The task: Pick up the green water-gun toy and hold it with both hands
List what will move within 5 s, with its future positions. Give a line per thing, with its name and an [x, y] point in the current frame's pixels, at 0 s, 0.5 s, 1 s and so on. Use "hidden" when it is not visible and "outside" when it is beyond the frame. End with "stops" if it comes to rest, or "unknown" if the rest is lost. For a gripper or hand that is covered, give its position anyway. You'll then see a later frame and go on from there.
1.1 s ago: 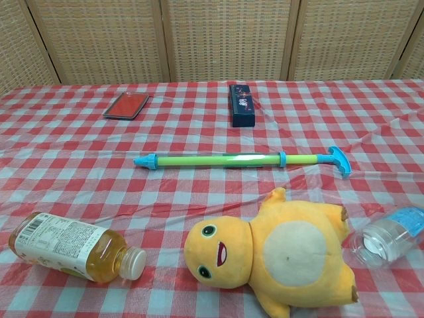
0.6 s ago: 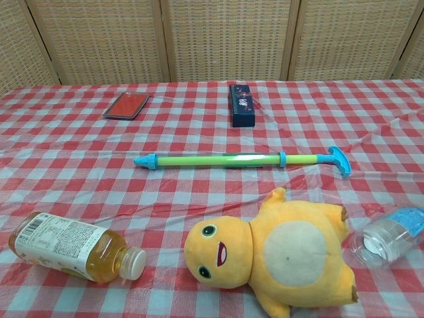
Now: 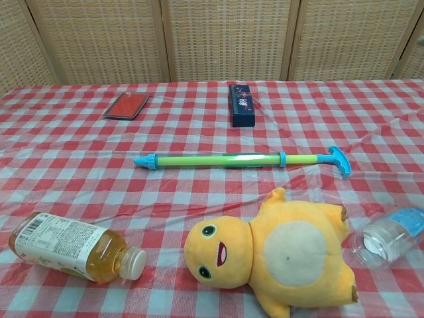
green water-gun toy with blue ends: [242, 160] [242, 160] [242, 160] [242, 160] [242, 160] [241, 160] [236, 136] [230, 117] [225, 109] [220, 103] [219, 99]
robot's left hand: outside outside outside outside outside outside outside outside outside [27, 74] [62, 82]
robot's right hand: outside [356, 105] [331, 131] [340, 144] [339, 153] [334, 140] [331, 92] [325, 74] [317, 72] [312, 70] [315, 68]

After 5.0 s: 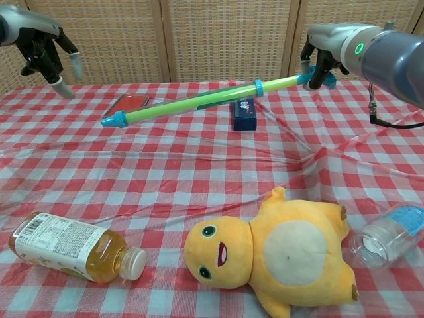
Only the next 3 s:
green water-gun toy with blue ends: [219, 99] [216, 99] [211, 94] [213, 93] [217, 91] [213, 89] [215, 87]
robot's left hand: [62, 82] [79, 94] [103, 100] [111, 90] [86, 90] [46, 91] [37, 91]
robot's right hand: [315, 68] [314, 70] [313, 72] [317, 74] [345, 71] [371, 68] [387, 61]

